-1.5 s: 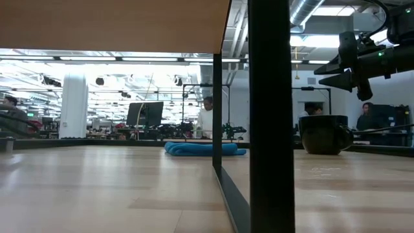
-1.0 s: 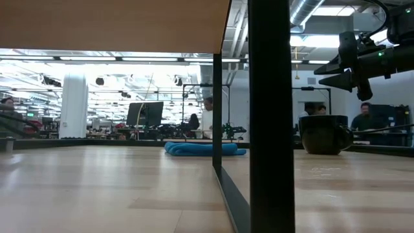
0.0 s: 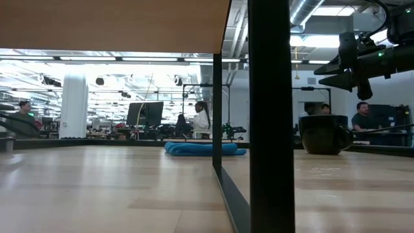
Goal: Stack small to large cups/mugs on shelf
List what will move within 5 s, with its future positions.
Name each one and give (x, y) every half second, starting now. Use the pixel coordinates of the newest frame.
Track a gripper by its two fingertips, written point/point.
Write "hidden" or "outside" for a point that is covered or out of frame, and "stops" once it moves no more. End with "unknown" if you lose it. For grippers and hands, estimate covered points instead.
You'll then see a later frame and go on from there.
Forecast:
robot's left gripper: outside outside outside outside (86, 14)/(85, 11) (90, 16)/(90, 12) (104, 23)/(105, 20) (112, 40)/(114, 38) (110, 34)/(111, 31) (113, 41)/(114, 38) (109, 47)/(111, 44)
robot's right gripper: (314, 72)/(319, 81) (314, 69)/(318, 78) (314, 51)/(316, 64) (314, 36)/(312, 51) (301, 51)/(304, 65) (292, 56)/(295, 69) (289, 58)/(293, 71) (288, 60)/(292, 73) (289, 66)/(292, 79) (289, 68)/(293, 81) (287, 62)/(292, 71)

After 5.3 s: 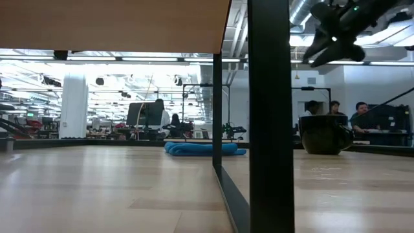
large black mug: (325, 135) (325, 135) (325, 135) (325, 135) (325, 135) (320, 135) (298, 133) (268, 132) (238, 131) (195, 127) (180, 126)
folded blue towel: (204, 149) (204, 149) (204, 149) (204, 149) (204, 149) (204, 149) (204, 149) (204, 149) (204, 149) (168, 150) (158, 150)
robot's left gripper: (109, 48)/(111, 46) (107, 50)/(109, 47) (106, 51)/(109, 48) (105, 56)/(108, 54) (105, 56)/(108, 54) (105, 58)/(107, 56) (105, 58)/(107, 56) (105, 59)/(108, 56) (104, 63)/(107, 60) (104, 69)/(107, 66) (103, 71)/(106, 68)
robot's right gripper: (302, 59)/(310, 67) (315, 79)/(326, 83) (316, 105)/(324, 106) (317, 109)/(320, 109) (320, 120)/(320, 119) (316, 126)/(316, 126) (304, 120)/(304, 120) (287, 126)/(288, 126) (241, 121)/(242, 121) (201, 121)/(202, 122) (191, 119)/(192, 119)

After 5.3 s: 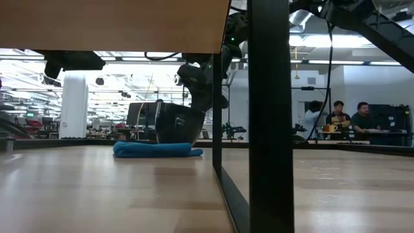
robot's right gripper: (192, 119)/(193, 120) (193, 119)/(194, 120) (193, 118)/(195, 120) (194, 118)/(196, 120) (194, 119)/(197, 120) (193, 117)/(199, 122) (192, 117)/(199, 122) (182, 91)/(188, 98) (192, 82)/(197, 89) (196, 37)/(200, 45) (210, 26)/(215, 34)

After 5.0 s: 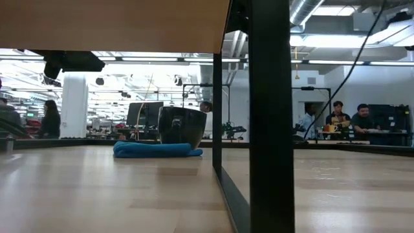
robot's left gripper: (103, 73)/(105, 70) (103, 73)/(105, 70) (102, 73)/(105, 70) (102, 73)/(105, 70) (99, 72)/(102, 70) (99, 72)/(103, 70) (109, 60)/(111, 56) (124, 39)/(125, 34) (150, 48)/(155, 45) (164, 66)/(168, 62) (173, 80)/(178, 75)
robot's right gripper: (210, 26)/(215, 34) (240, 27)/(244, 36) (274, 38)/(277, 47) (292, 49)/(294, 59) (305, 51)/(306, 61) (312, 58)/(312, 67) stops

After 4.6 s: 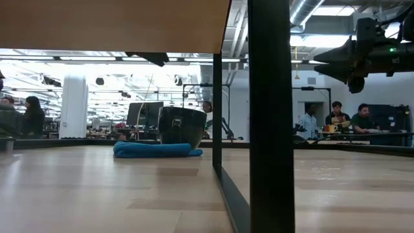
robot's left gripper: (165, 68)/(169, 64) (175, 84)/(180, 79) (173, 107)/(179, 104) (172, 108)/(177, 106) (166, 110)/(173, 107) (165, 111)/(173, 107) (166, 110)/(174, 108) (165, 129)/(173, 127) (167, 128)/(175, 127) (171, 127)/(180, 126) (171, 127)/(180, 125)

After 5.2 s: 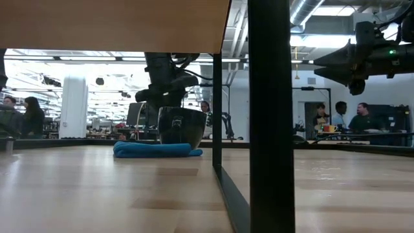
large black mug: (182, 127) (184, 128) (183, 128) (183, 128) (183, 128) (183, 128) (183, 128) (182, 128) (169, 118) hidden hidden
folded blue towel: (157, 150) (157, 150) (155, 150) (155, 150) (155, 150) (155, 150) (155, 150) (155, 150) (146, 150) stops
robot's left gripper: (172, 127)/(179, 126) (174, 127)/(176, 126) (174, 127)/(176, 126) (174, 127)/(176, 126) (174, 126)/(177, 126) (174, 126)/(177, 126) (175, 126)/(176, 126) (175, 126)/(176, 126) (165, 113)/(165, 113) (160, 74)/(160, 74) (119, 27)/(120, 27)

